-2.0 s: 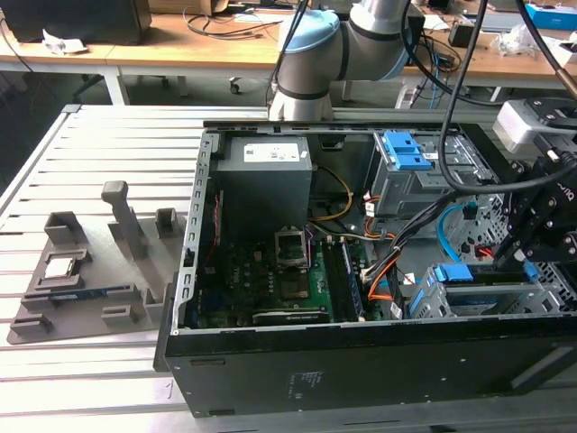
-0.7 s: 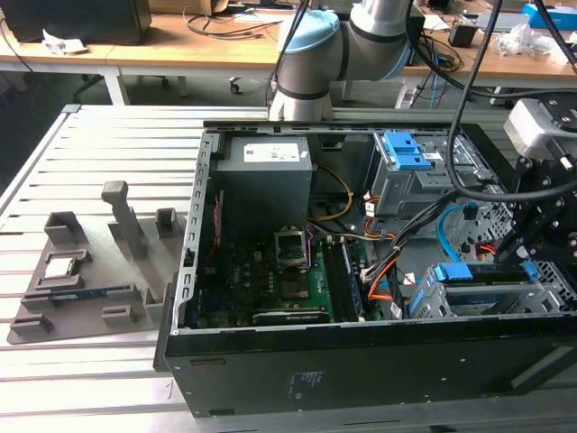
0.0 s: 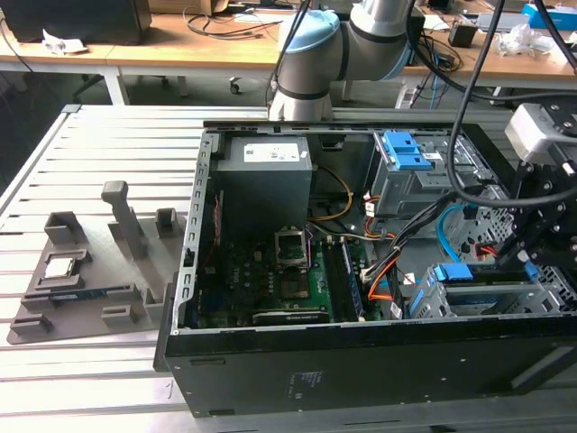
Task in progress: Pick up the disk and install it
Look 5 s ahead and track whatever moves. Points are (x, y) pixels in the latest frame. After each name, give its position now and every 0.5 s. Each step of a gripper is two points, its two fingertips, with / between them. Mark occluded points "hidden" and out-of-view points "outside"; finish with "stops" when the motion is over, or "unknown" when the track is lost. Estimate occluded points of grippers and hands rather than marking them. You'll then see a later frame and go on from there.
gripper: (508, 255)/(511, 261) (507, 256)/(510, 262) (507, 256)/(510, 263) (508, 257)/(510, 264) (505, 261)/(508, 269) (517, 242)/(519, 247) (525, 233)/(525, 234) stops

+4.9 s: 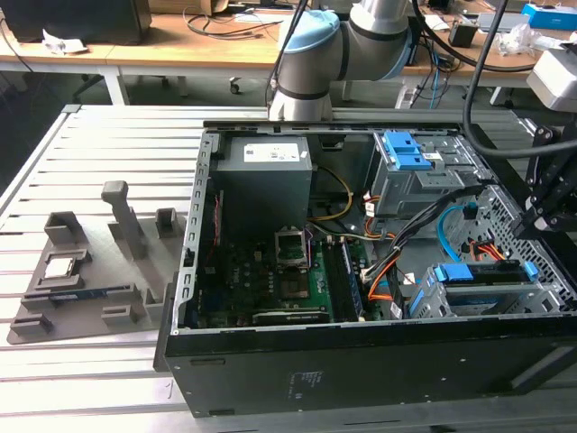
blue SATA data cable: (448, 226) (448, 226) (448, 226) (448, 226) (448, 226) (448, 226) (448, 226) (448, 226) (448, 226) (454, 232) (459, 237)
gripper: (526, 232)/(526, 233) (523, 227)/(529, 238) (519, 220)/(527, 235) (506, 211)/(513, 225) (481, 198)/(487, 212) (469, 199)/(476, 213) (468, 201)/(475, 215) (471, 207)/(473, 210) (473, 210)/(473, 210) (480, 222)/(480, 222) (490, 243)/(490, 243)

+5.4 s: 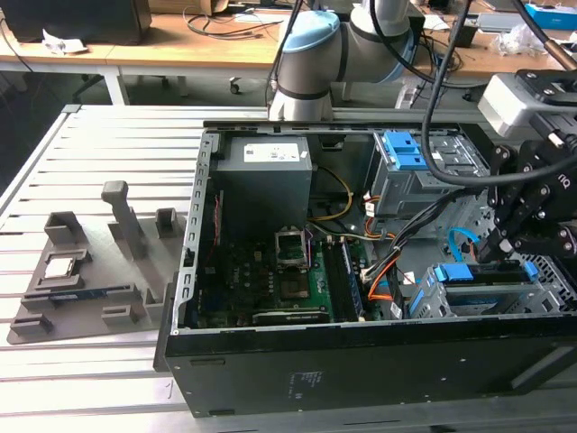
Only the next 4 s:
gripper: (494, 253)/(494, 254) (497, 259)/(497, 259) (501, 260)/(501, 260) (499, 260)/(499, 260) (498, 262)/(498, 262) (496, 264)/(496, 265) (503, 248)/(506, 253) (510, 234)/(510, 234) (515, 225)/(515, 225)

